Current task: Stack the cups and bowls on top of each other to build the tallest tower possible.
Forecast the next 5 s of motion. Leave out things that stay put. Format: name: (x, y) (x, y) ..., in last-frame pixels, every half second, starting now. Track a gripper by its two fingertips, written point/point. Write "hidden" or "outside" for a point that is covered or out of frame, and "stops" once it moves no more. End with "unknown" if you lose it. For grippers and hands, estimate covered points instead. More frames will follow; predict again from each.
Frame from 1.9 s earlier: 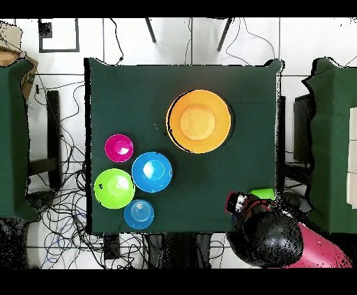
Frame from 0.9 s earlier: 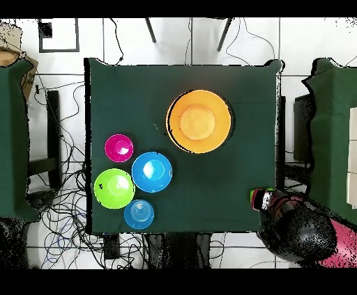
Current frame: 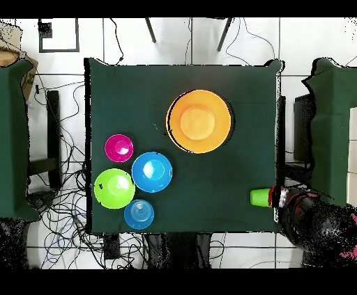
robot gripper: (271, 193)/(279, 195) (261, 195)/(270, 196) (253, 195)/(262, 196) (249, 193)/(258, 194) (250, 190)/(259, 191) (251, 187)/(259, 188) (242, 181)/(249, 183) (234, 178)/(239, 179) (228, 176)/(232, 177) (227, 177)/(228, 177) (222, 177)/(224, 177)

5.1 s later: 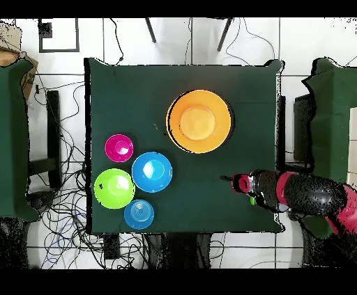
robot gripper: (220, 177)/(222, 177) (215, 179)/(217, 179) (215, 179)/(218, 179) (222, 177)/(224, 177) (231, 176)/(231, 176) (238, 174)/(238, 173) (245, 171)/(245, 170) (252, 169)/(251, 169) (256, 167)/(256, 167) (261, 165)/(259, 165) (261, 168)/(260, 168)

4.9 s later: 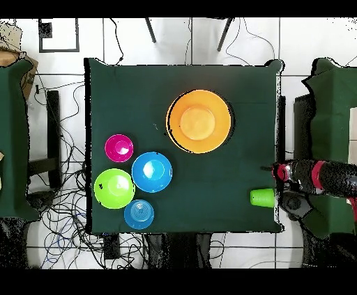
robot gripper: (261, 168)/(259, 168) (263, 171)/(262, 170) (263, 172)/(262, 171) (262, 173)/(261, 171) (266, 177)/(265, 175) (272, 180)/(271, 179) (277, 183)/(275, 182) (277, 187)/(275, 185) (274, 189)/(272, 187) (271, 188)/(270, 187) (271, 189)/(269, 187)

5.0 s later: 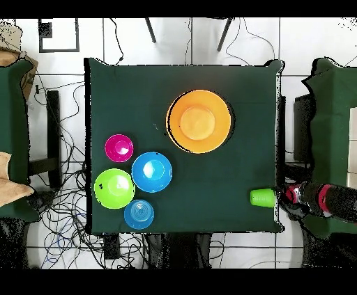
robot gripper: (271, 189)/(269, 187) (267, 188)/(266, 187) (264, 187)/(264, 186) (259, 187)/(259, 186) (252, 188)/(253, 187) (251, 189)/(251, 189) (252, 191)/(252, 190) (257, 191)/(257, 190) (260, 195)/(260, 194) (264, 203)/(264, 201) (264, 205)/(264, 203)

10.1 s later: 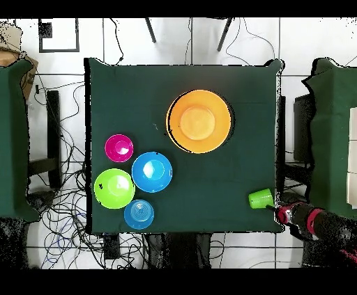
green plastic cup: (261, 199) (261, 199) (261, 199) (261, 199) (261, 199) (260, 198) (258, 200) (257, 201) (257, 199) (255, 194) (254, 190)
robot gripper: (266, 206)/(266, 204) (266, 203)/(266, 201) (266, 201)/(266, 200) (266, 200)/(266, 199) (265, 200)/(265, 199) (262, 196)/(263, 196) (259, 194)/(261, 195) (258, 195)/(261, 196) (262, 199)/(264, 200) stops

